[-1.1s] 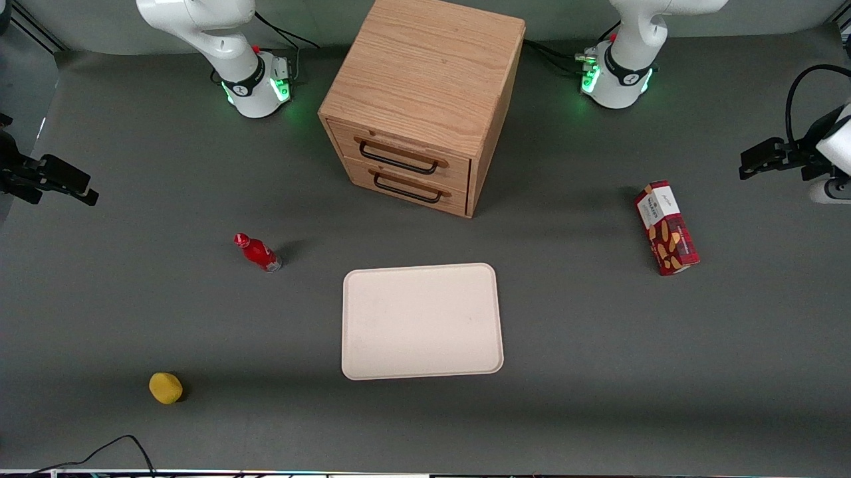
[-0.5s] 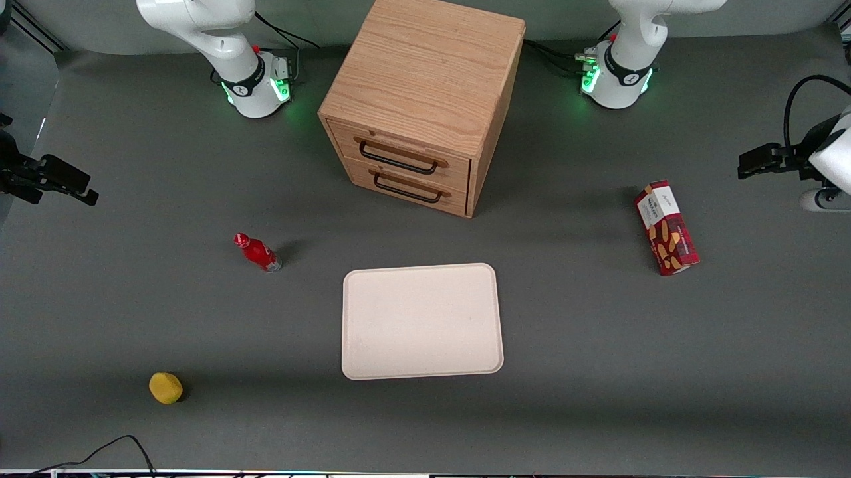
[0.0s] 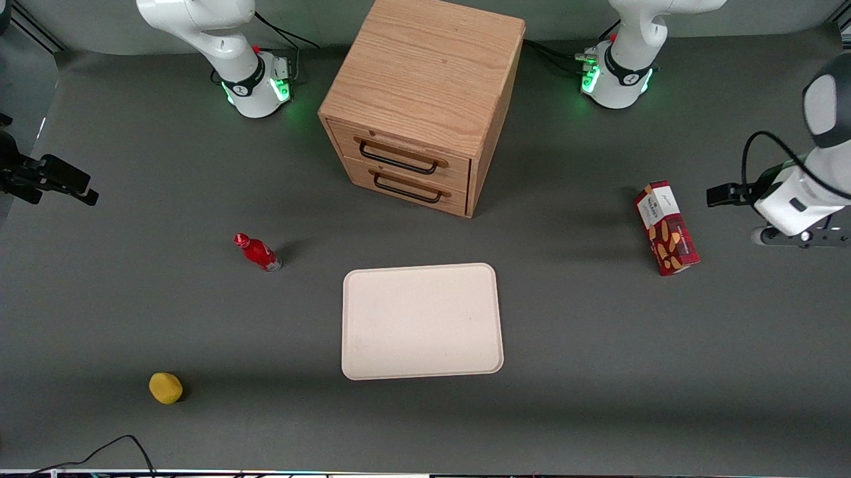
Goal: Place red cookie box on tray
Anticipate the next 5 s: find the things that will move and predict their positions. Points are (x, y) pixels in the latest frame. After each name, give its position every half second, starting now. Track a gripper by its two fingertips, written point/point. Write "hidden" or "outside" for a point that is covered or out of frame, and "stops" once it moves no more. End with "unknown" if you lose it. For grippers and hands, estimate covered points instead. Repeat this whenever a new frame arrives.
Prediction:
red cookie box: (668, 228) (668, 228) (667, 228) (665, 228) (665, 228) (664, 224) (664, 217) (647, 200) (555, 213) (491, 262) (468, 283)
gripper: (711, 202)/(760, 203) (686, 217)/(728, 213) (668, 234)/(706, 229) (661, 248)/(698, 242) (656, 244)/(681, 240) (659, 242)/(675, 239) (661, 230)/(671, 228) (647, 215)/(658, 213) (552, 230)/(563, 226) (487, 284)/(496, 279) (465, 300)/(474, 297)

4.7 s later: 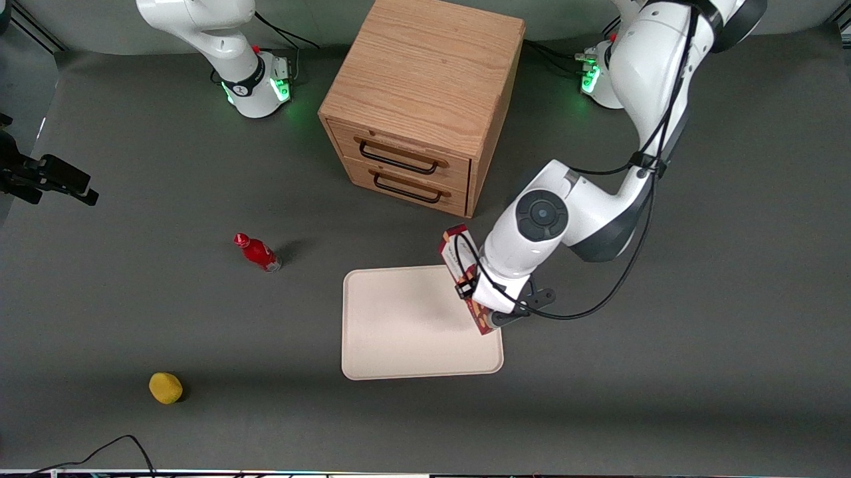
red cookie box: (471, 280) (465, 287) (470, 301) (477, 308) stops
gripper: (472, 297)/(482, 292) (461, 300)/(470, 297) (465, 315)/(474, 312) (475, 322)/(484, 319) (472, 322)/(482, 319) (462, 325)/(490, 316) (458, 319)/(494, 308) (483, 291)/(525, 283) (557, 256)/(603, 252) (646, 228)/(693, 225) (715, 198)/(767, 196)

